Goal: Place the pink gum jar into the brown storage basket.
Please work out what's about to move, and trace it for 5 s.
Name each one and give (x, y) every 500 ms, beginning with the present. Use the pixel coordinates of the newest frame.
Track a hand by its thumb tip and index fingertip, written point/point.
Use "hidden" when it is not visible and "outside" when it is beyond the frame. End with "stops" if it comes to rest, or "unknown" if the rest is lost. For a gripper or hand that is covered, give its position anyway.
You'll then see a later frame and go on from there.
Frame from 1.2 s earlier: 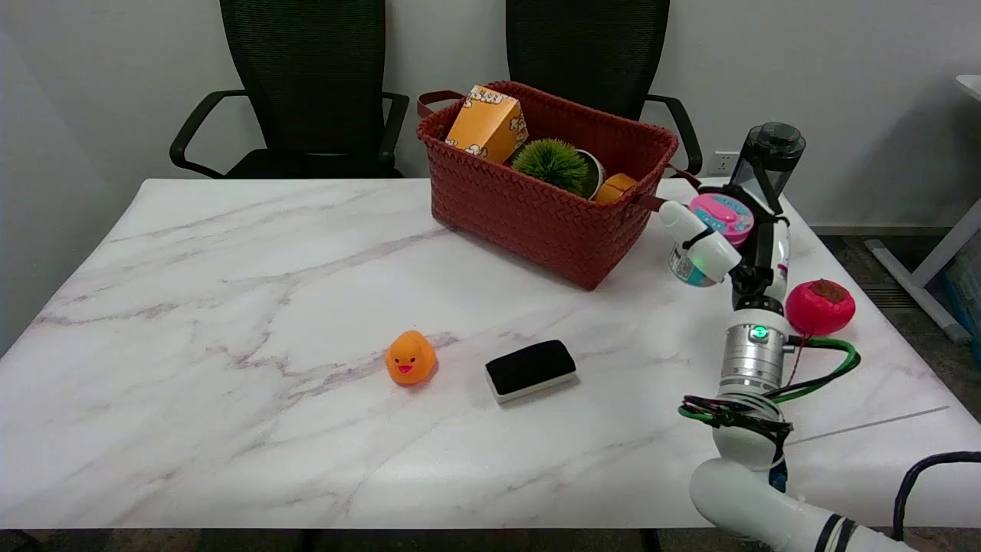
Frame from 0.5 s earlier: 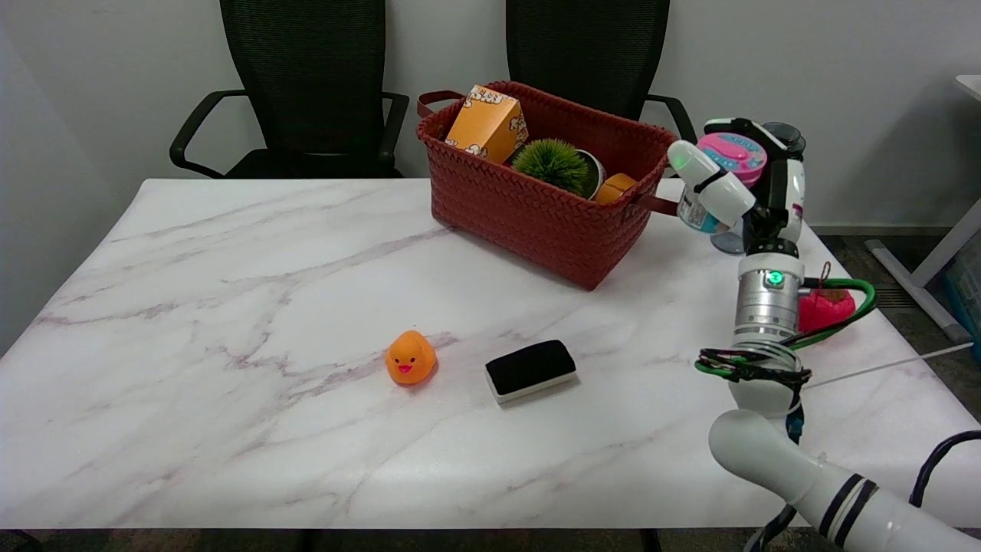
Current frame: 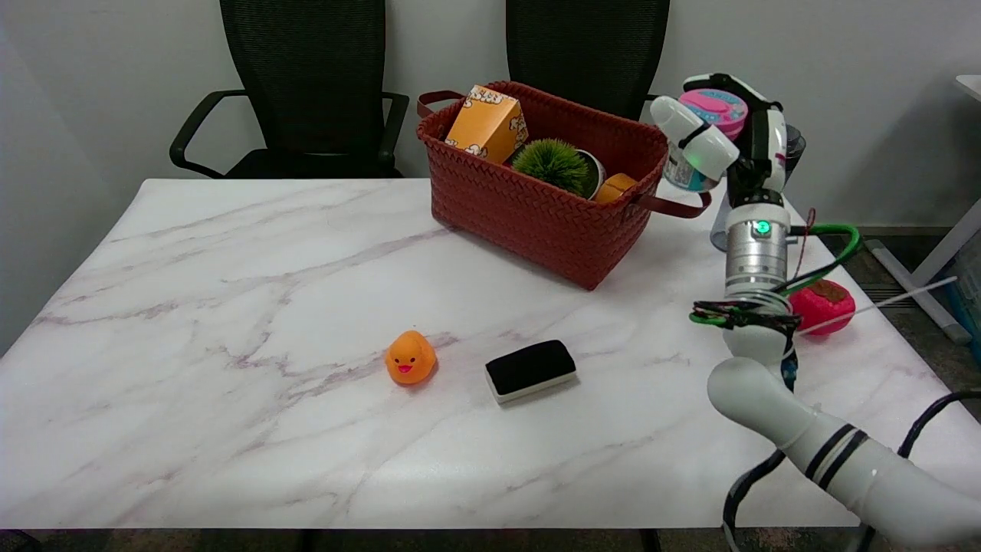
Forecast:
pink gum jar: (702, 140) (656, 118) (621, 111) (593, 116) (596, 129) (607, 144) (607, 178) (603, 206) stops
white robot hand: (658, 104)/(685, 83) (610, 85)/(636, 66) (570, 89)/(597, 65) (533, 111)/(564, 73) (542, 116)/(582, 69) (562, 118)/(612, 61) (579, 110)/(624, 54) (587, 107)/(633, 46) (584, 123)/(658, 38) (582, 138)/(682, 29) (557, 179)/(665, 54)

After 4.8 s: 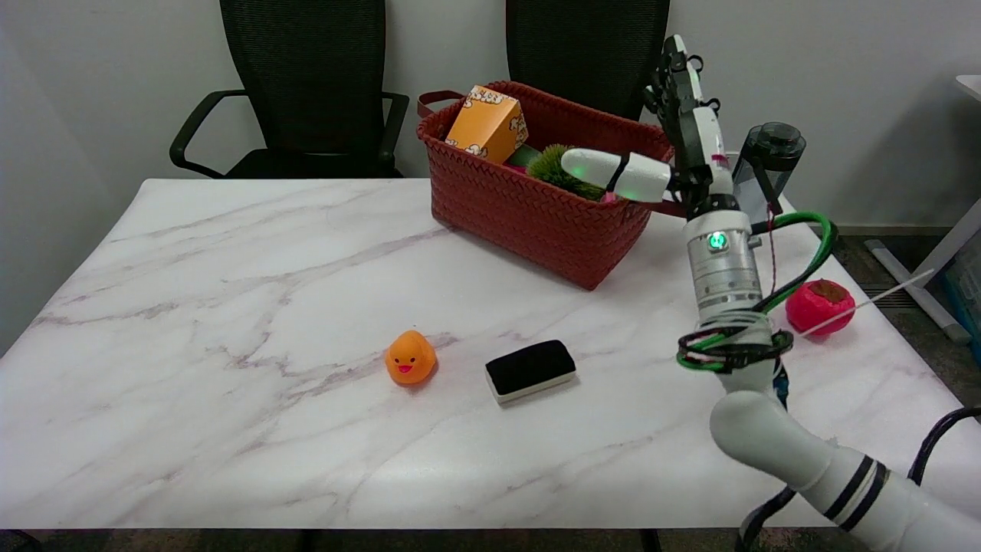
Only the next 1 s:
white robot hand: (566, 159)/(674, 38) (544, 209)/(650, 78) (547, 261)/(647, 132)

